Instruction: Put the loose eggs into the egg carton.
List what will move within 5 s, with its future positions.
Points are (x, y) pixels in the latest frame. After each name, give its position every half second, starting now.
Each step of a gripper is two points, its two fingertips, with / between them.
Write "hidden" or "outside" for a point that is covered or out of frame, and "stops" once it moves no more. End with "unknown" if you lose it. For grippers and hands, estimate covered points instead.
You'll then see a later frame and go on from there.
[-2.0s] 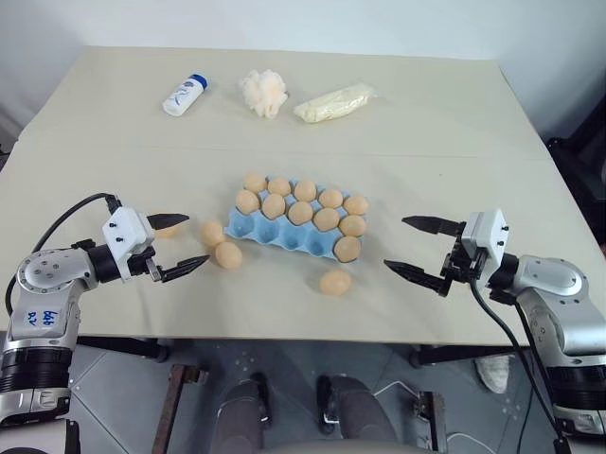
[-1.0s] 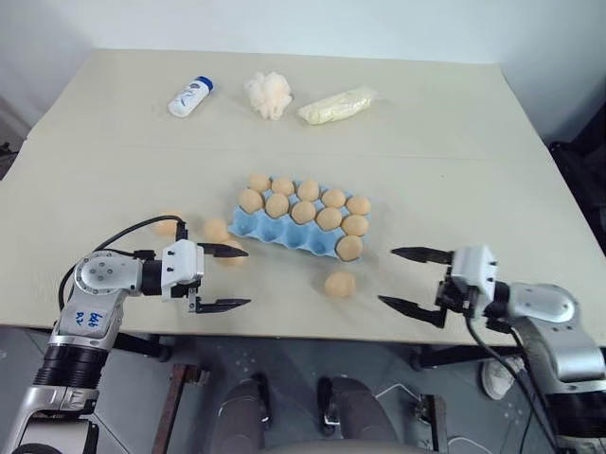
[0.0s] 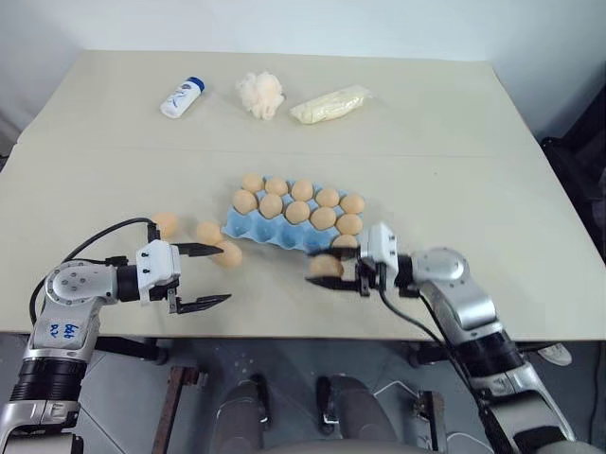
brown egg: (326, 268) (319, 254) (312, 240) (318, 242) (320, 241) (323, 240) (325, 240) (324, 241) stops
brown egg: (226, 253) (224, 254) (223, 255) (227, 258) (236, 259) (249, 250) (294, 228) stops
left gripper: (224, 251)/(232, 295) (182, 256)/(200, 296) (140, 262)/(168, 297) (156, 259)/(186, 291) (218, 246)/(246, 273) (240, 237)/(266, 258) (287, 214)/(309, 240) (247, 219)/(274, 251) (164, 256)/(201, 277) (184, 237)/(217, 260) (217, 219)/(239, 242)
right gripper: (308, 253)/(305, 279) (327, 242)/(322, 277) (346, 230)/(339, 275) (355, 228)/(347, 275) (357, 230)/(347, 278) (358, 229)/(345, 275) (372, 231)/(354, 275) (371, 231)/(352, 275) (354, 231)/(340, 277) (350, 230)/(336, 276) (351, 227)/(335, 272)

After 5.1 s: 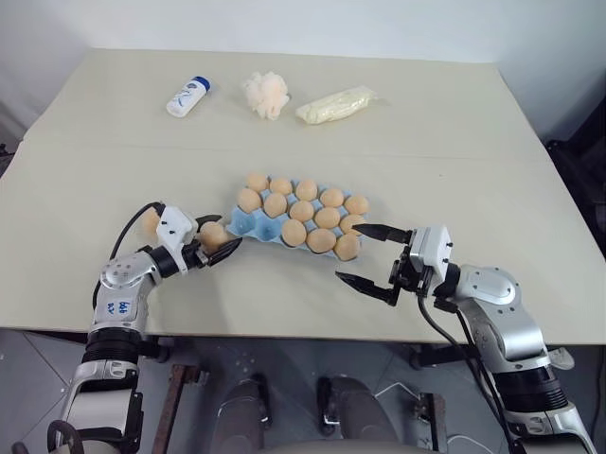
brown egg: (213, 236) (231, 233) (254, 229) (272, 225) (271, 226) (271, 227) (269, 226) (270, 226) stops
brown egg: (155, 221) (162, 222) (171, 223) (177, 224) (172, 223) (168, 222) (170, 225) (187, 229) (230, 247) (275, 264) (319, 281)
left gripper: (223, 217)/(242, 238) (235, 211)/(253, 233) (249, 201)/(269, 229) (243, 206)/(266, 239) (181, 230)/(211, 255) (126, 240)/(168, 253) (146, 211)/(182, 220) (193, 204)/(213, 212) (244, 187)/(262, 207) (213, 197)/(238, 228) (210, 217)/(232, 251)
right gripper: (351, 226)/(335, 271) (353, 227)/(335, 272) (354, 225)/(335, 271) (354, 226)/(335, 272) (346, 230)/(330, 276) (335, 231)/(323, 279) (336, 232)/(323, 279) (337, 233)/(323, 279) (344, 233)/(328, 278) (364, 236)/(345, 281) (361, 250)/(344, 293)

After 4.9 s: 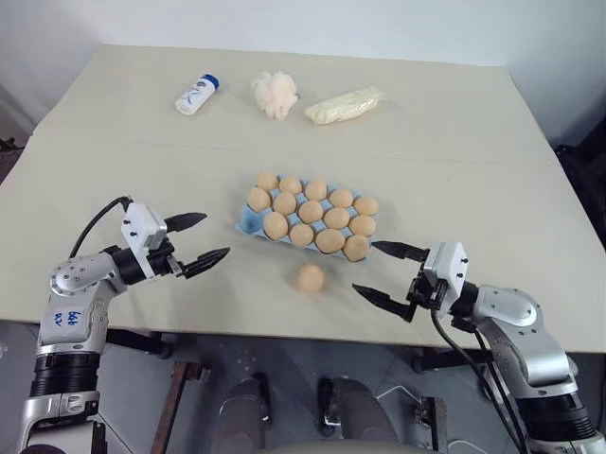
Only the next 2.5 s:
brown egg: (329, 240) (328, 240) (328, 240) hidden (315, 241) (319, 242)
brown egg: (302, 235) (299, 236) (296, 235) (290, 235) stops
brown egg: (276, 225) (273, 226) (270, 226) (263, 226) stops
brown egg: (311, 278) (339, 292) (322, 276) (267, 227) (230, 214) (238, 222)
left gripper: (207, 215)/(230, 248) (219, 231)/(237, 269) (213, 246)/(227, 285) (184, 245)/(206, 278) (179, 243)/(205, 273) (187, 234)/(212, 266)
right gripper: (371, 243)/(351, 285) (337, 268)/(326, 310) (307, 254)/(298, 290) (249, 211)/(241, 241) (226, 193)/(215, 223) (269, 176)/(256, 221)

